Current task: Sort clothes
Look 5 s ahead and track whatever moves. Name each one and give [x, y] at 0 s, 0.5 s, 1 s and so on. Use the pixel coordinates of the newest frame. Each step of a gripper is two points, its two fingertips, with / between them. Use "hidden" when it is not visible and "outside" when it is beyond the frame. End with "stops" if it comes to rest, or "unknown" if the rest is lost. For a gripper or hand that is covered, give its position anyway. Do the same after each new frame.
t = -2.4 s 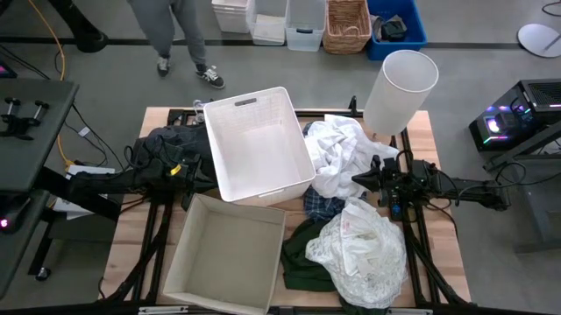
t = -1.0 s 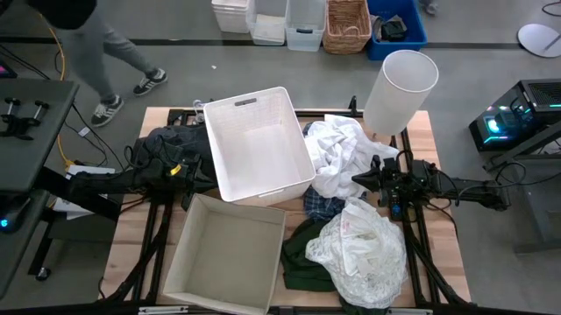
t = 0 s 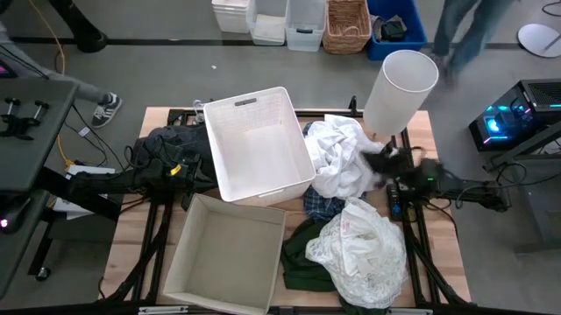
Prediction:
white lace garment: [361, 254] [361, 254] [361, 254] [361, 254] [361, 254] [361, 254] [350, 236] [308, 171] [305, 127] [293, 103] [271, 139]
right gripper: [361, 154]/[362, 151] [415, 131]/[416, 129] [378, 223]/[367, 203] [365, 261]/[350, 228] [362, 260]/[348, 229] [352, 253]/[344, 237] [338, 220]/[337, 216] [319, 114]/[319, 110] [312, 52]/[314, 48] [283, 33]/[285, 29] [269, 102]/[270, 97]

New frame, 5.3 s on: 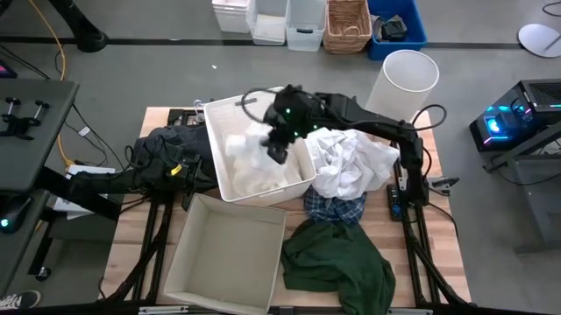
white shirt: [347, 157] [347, 157] [346, 157] [345, 157] [348, 156] [356, 149] [368, 144] [367, 222] [359, 197] [342, 121] [337, 97]
right gripper: [260, 144]/[261, 138] [285, 154]/[286, 141] [309, 165]/[310, 145] [329, 171]/[330, 150] [336, 156]/[336, 153] [364, 134]/[364, 131] [411, 119]/[411, 115] [400, 204]/[398, 199] [402, 163]/[402, 159] [400, 50]/[403, 48] [390, 6]/[394, 6]

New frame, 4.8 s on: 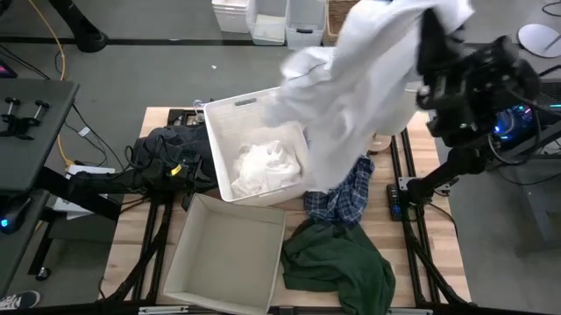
white shirt: [359, 83] [302, 118] [281, 118] [280, 153] [278, 159] [275, 157] [273, 157] [273, 157] [270, 155] [265, 153] [257, 153]
right gripper: [428, 10]/[432, 9] [334, 2]/[338, 1] [284, 4]/[288, 2] [262, 123]/[262, 118] [280, 163]/[277, 138] [307, 174]/[306, 147] [323, 187]/[323, 160] [315, 190]/[315, 166] [310, 186]/[310, 173] [299, 170]/[299, 167] [274, 147]/[274, 144]

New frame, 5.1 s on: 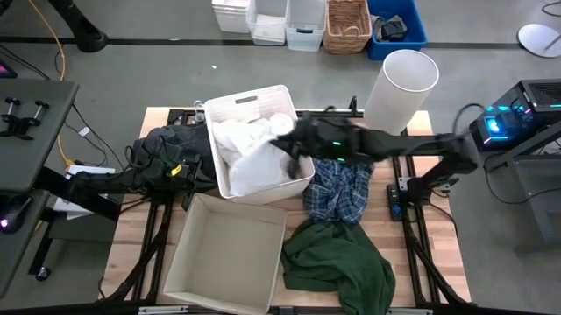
right gripper: [269, 143]/[269, 140] [257, 151]/[257, 148] [253, 152]/[261, 134] [253, 152]/[261, 135] [253, 155]/[261, 137] [252, 158]/[259, 141] [252, 159]/[259, 142] [252, 161]/[259, 143] [275, 168]/[278, 146] [298, 183]/[298, 159] [321, 200]/[319, 174]

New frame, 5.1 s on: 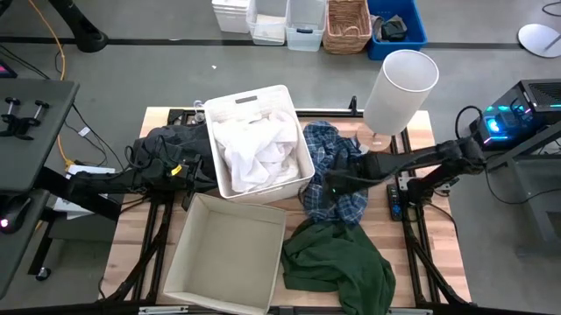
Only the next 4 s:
blue plaid shirt: [336, 174] [342, 179] [347, 183] [336, 171] [287, 160] [231, 251] [232, 264] [228, 262] [228, 262]
right gripper: [325, 203]/[323, 177] [331, 196]/[330, 180] [338, 190]/[337, 183] [348, 174]/[348, 171] [318, 180]/[318, 177] [256, 237]/[254, 233] [267, 257]/[262, 244] [319, 277]/[307, 253] [338, 283]/[328, 265]

